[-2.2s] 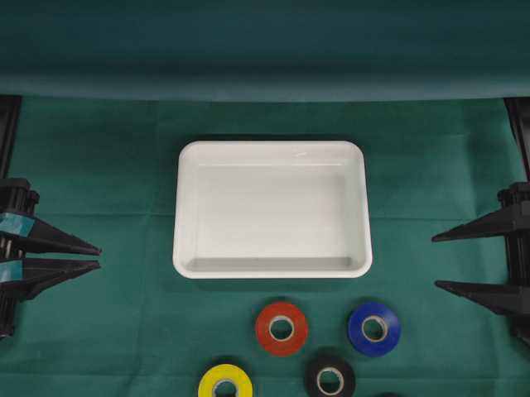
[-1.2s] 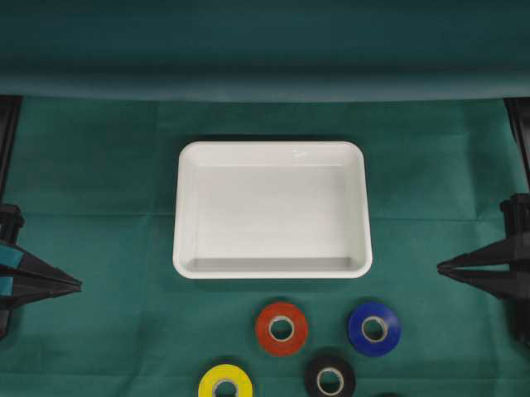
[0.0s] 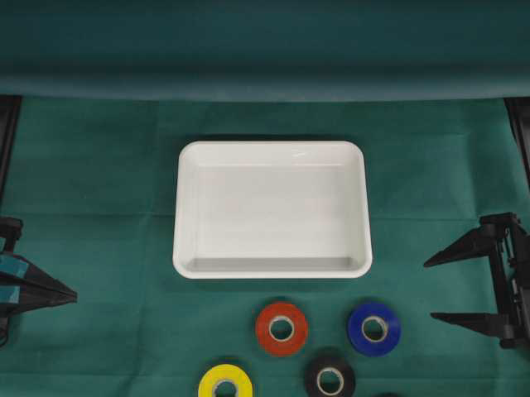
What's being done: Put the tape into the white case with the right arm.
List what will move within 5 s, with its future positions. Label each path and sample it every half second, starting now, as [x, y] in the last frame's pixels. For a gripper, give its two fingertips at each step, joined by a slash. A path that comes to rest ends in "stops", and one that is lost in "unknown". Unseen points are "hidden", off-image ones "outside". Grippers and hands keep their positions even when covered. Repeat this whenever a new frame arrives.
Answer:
right gripper: [424, 265]/[431, 314] [423, 277]/[433, 328] [423, 290]/[436, 341] [415, 302]/[431, 354] [383, 312]/[397, 363] [345, 323]/[359, 372] [333, 326]/[347, 374] [335, 324]/[347, 371] [339, 321]/[348, 368] [334, 329]/[343, 374] [330, 339]/[337, 379]

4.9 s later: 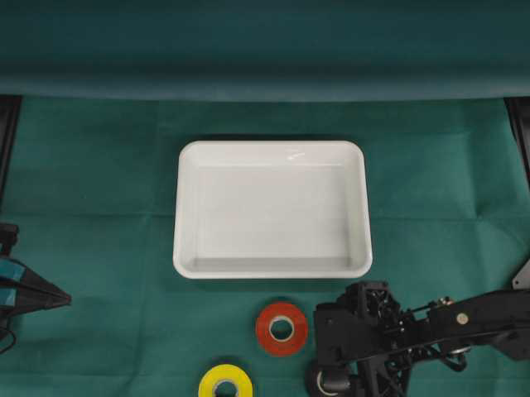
black tape roll: [330, 379] [330, 379] [330, 379] [330, 378] [331, 373] [332, 364] [325, 303] [335, 259] [330, 248] [320, 234] [320, 231]
right gripper: [330, 337]/[338, 380] [330, 345]/[334, 379] [330, 360]/[332, 376] [330, 358]/[331, 375] [330, 352]/[332, 369] [331, 343]/[333, 359] [327, 281]/[327, 297] [337, 236]/[337, 252] [331, 226]/[331, 242] [327, 210]/[335, 258] [348, 211]/[357, 254]

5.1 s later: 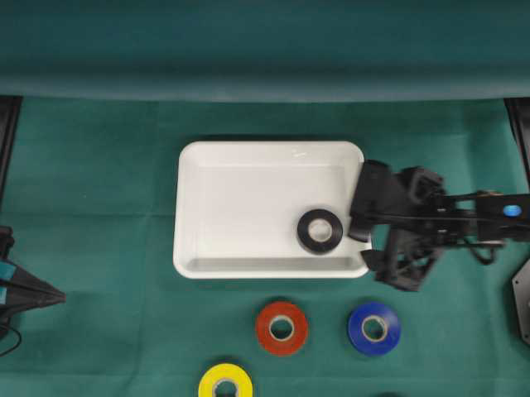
right gripper: [352, 212]/[361, 253] [384, 226]/[387, 269] [417, 241]/[413, 284] [428, 274]/[431, 321] [430, 300]/[443, 349] [429, 312]/[444, 361] [409, 340]/[425, 377] [380, 379]/[397, 395] [373, 386]/[392, 395] [373, 385]/[391, 395] [370, 387]/[387, 395]

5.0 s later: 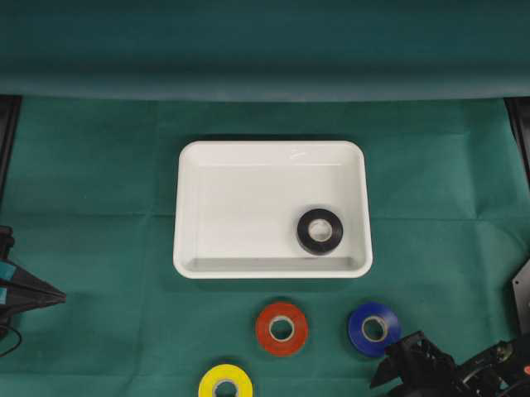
white tape roll: hidden hidden hidden [349, 395] [312, 395] [286, 377] [283, 301] [281, 211] [283, 174] [279, 177] [277, 181]
right gripper: [370, 386]/[388, 395] [374, 395]/[382, 395] [369, 395]/[376, 395] [354, 386]/[361, 395] [306, 372]/[315, 389] [282, 352]/[288, 369] [288, 281]/[287, 296] [297, 196]/[289, 207] [300, 161]/[291, 171] [297, 159]/[289, 176] [310, 151]/[302, 184]

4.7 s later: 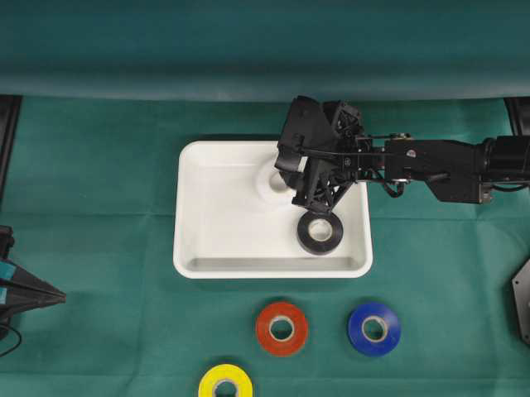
right gripper: [294, 155]/[288, 184] [322, 149]/[312, 184] [397, 176]/[386, 215] [429, 193]/[418, 234] [432, 247]/[432, 293] [430, 267]/[435, 314] [428, 278]/[435, 324] [407, 298]/[416, 344] [388, 308]/[399, 354] [375, 315]/[387, 361] [368, 322]/[382, 367]

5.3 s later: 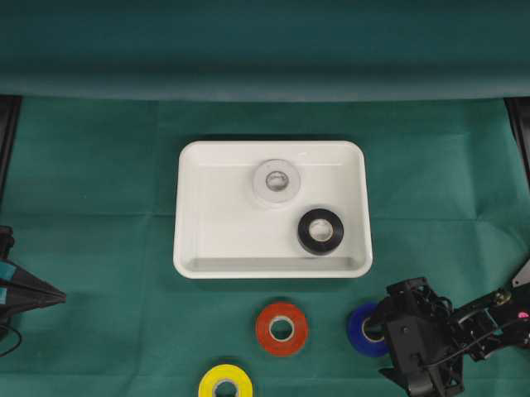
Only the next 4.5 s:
blue tape roll: [374, 329] [367, 327] [359, 324] [351, 323] [314, 332] [287, 334] [282, 289] [281, 220] [275, 223] [271, 227]
right gripper: [364, 326]/[379, 371] [361, 328]/[373, 363] [358, 330]/[366, 356] [354, 332]/[358, 351] [317, 340]/[323, 359] [289, 342]/[295, 361] [284, 296]/[289, 315] [283, 226]/[286, 244] [277, 211]/[282, 246] [278, 196]/[281, 244]

